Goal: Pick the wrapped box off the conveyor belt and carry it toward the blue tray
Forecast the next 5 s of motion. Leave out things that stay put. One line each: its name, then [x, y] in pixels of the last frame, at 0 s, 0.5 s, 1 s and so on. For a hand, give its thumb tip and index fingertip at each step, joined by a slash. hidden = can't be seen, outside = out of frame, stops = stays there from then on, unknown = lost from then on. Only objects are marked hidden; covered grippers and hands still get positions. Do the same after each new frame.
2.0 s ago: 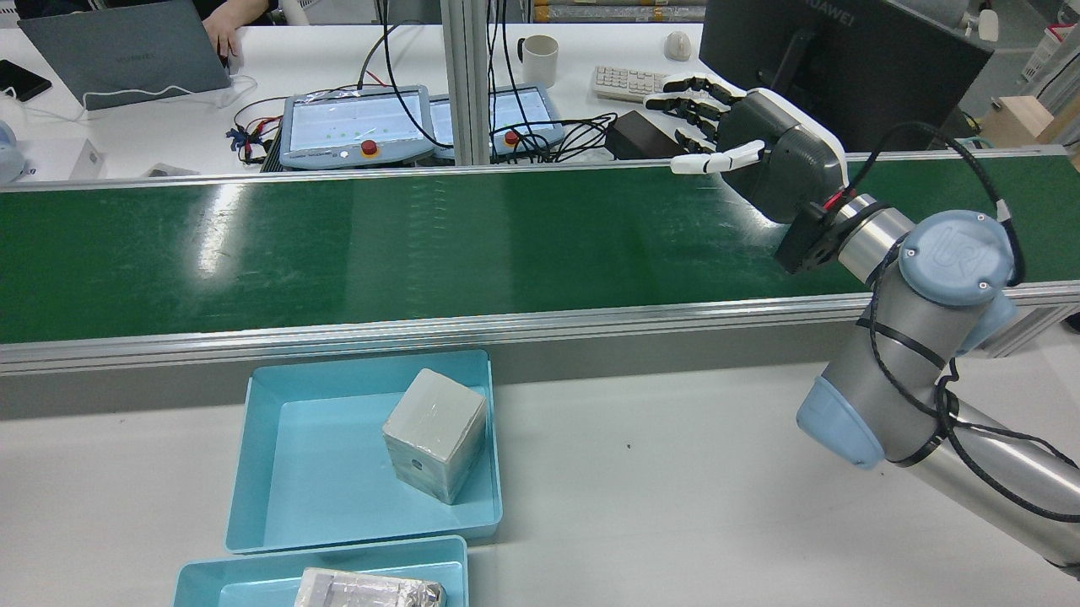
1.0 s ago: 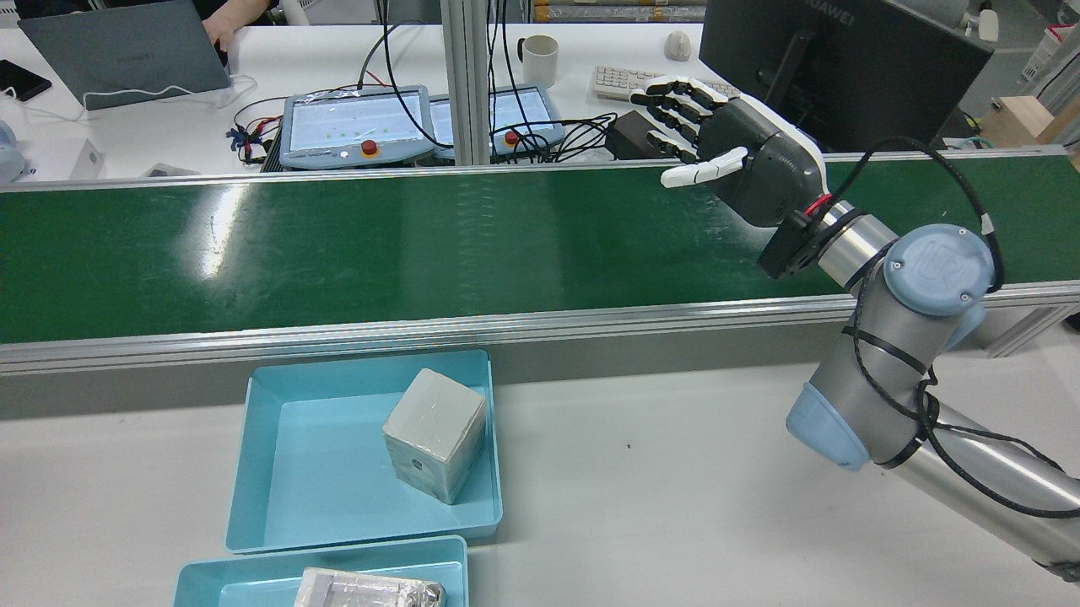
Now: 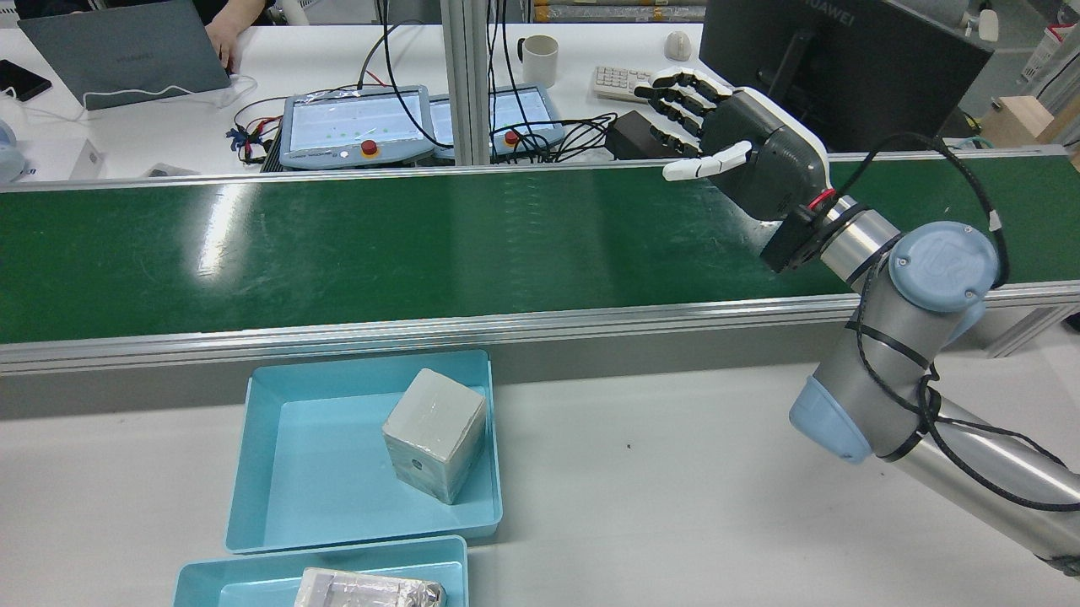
plastic-wrapped white box: hidden hidden hidden hidden [8, 235] [17, 226] [29, 217] [43, 210] [63, 207] [85, 205] [109, 203]
five-fingered robot hand: [665, 172]/[653, 83] [668, 170]/[655, 78] [668, 167]/[651, 73] [668, 163]/[652, 70] [668, 160]/[653, 67] [667, 158]/[653, 67] [667, 157]/[655, 67] [671, 160]/[654, 66] [669, 163]/[653, 72] [663, 171]/[653, 98] [672, 174]/[652, 105]
human hand on the right: [216, 57]/[226, 69] [216, 59]/[228, 71] [216, 56]/[229, 71] [211, 38]/[215, 44] [207, 23]/[205, 22] [210, 23]/[220, 34] [204, 27]/[215, 37] stops

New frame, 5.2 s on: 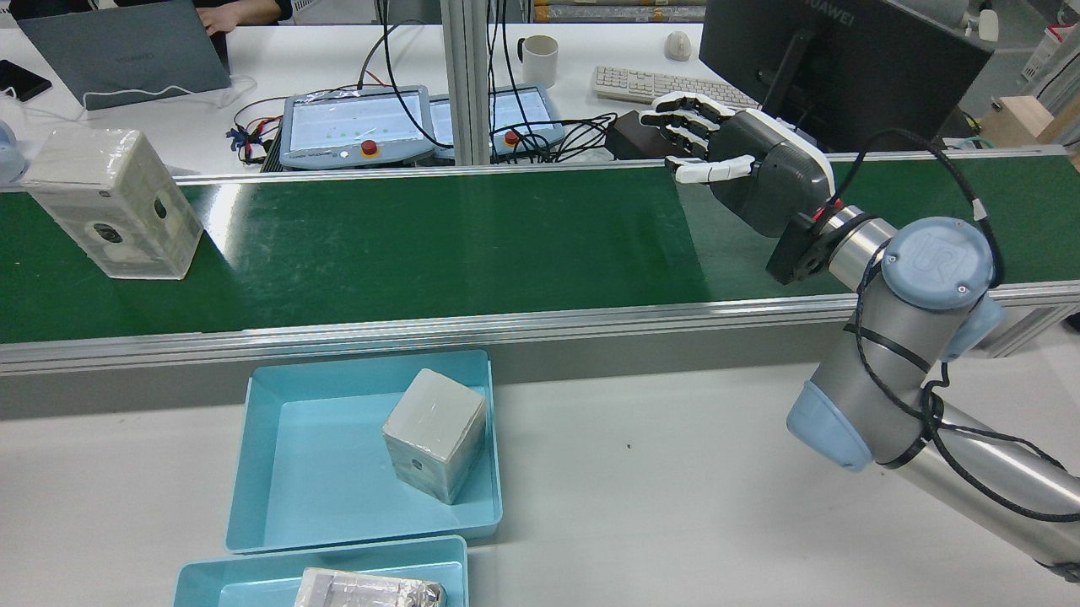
plastic-wrapped white box: [116, 202] [144, 201] [173, 200] [201, 199] [228, 198] [256, 197] [283, 196] [310, 195] [337, 194] [366, 192] [392, 191]
gray laptop: [130, 54] [134, 55] [134, 45] [144, 12] hidden hidden hidden hidden hidden hidden hidden
five-fingered robot hand: [677, 174]/[651, 105] [665, 177]/[644, 111] [654, 181]/[636, 117] [654, 181]/[636, 114] [656, 178]/[639, 108] [656, 176]/[641, 103] [656, 174]/[642, 98] [656, 176]/[642, 101] stops
human hand on the right: [202, 24]/[209, 35] [216, 26]/[223, 47] [224, 23]/[230, 49] [204, 9]/[197, 31] outside outside outside outside outside outside outside

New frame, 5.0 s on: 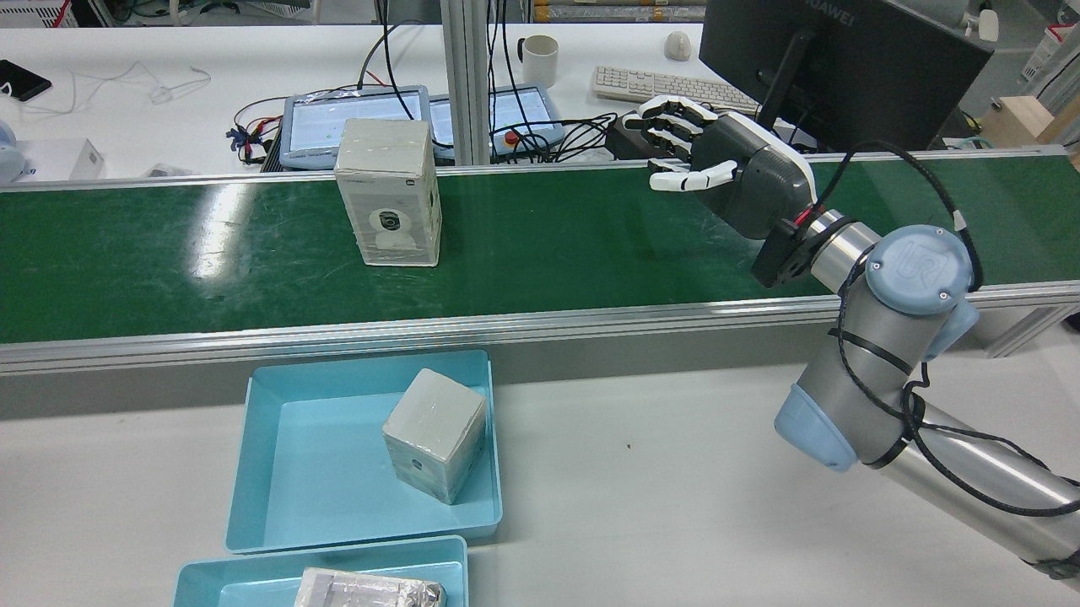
plastic-wrapped white box: [390, 191] [417, 191] [444, 189] [470, 188] [496, 187] [524, 185] [551, 185] [577, 184] [602, 183] [626, 182] [645, 181]

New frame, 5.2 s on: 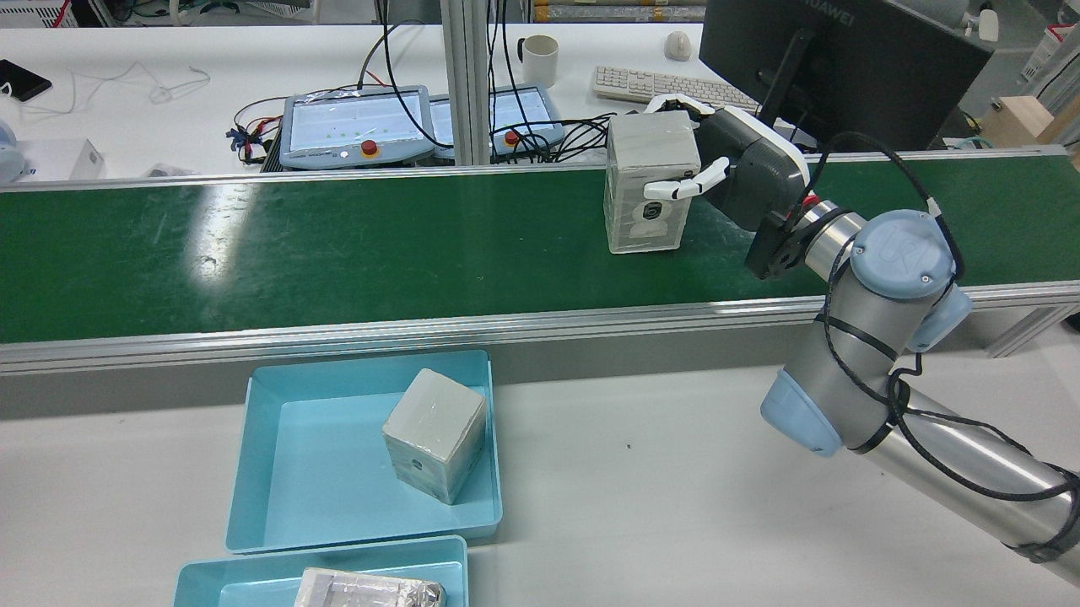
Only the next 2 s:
plastic-wrapped white box: [651, 180] [635, 177] [527, 199] [405, 308] [349, 381]
five-fingered robot hand: [645, 191]/[640, 116] [637, 183]/[635, 95] [523, 191]/[525, 98] [369, 293]/[394, 209] [305, 398]/[316, 298]

